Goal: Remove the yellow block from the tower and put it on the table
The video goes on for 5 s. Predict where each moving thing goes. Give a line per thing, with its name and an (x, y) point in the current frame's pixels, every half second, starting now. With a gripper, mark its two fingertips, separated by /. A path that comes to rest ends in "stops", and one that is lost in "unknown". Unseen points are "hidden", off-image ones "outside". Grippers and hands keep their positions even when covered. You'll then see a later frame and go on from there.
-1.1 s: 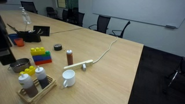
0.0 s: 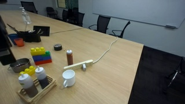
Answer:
gripper: (10, 62)/(6, 48) (26, 49)/(15, 43) (35, 48)/(22, 43) (36, 47)/(23, 43) (38, 53)/(28, 48) (38, 52)/(30, 47) (38, 52)/(31, 46) (40, 51)/(35, 46) (42, 50)/(37, 45) (42, 52)/(37, 48) (41, 53)/(37, 49)

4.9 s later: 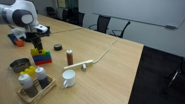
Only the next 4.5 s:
yellow toy block: (38, 52) (38, 52) (37, 51) (37, 47) (40, 46) (44, 50) (48, 55) (52, 59) (53, 62) (54, 62)
gripper: (41, 53)/(37, 49) (40, 54)/(37, 52) (38, 54)/(37, 52) (38, 49)/(37, 48) (41, 48)/(39, 46) (50, 48)/(47, 47) (56, 57)/(53, 56) (54, 61)/(51, 60) (55, 59)/(50, 58) (57, 57)/(48, 55)

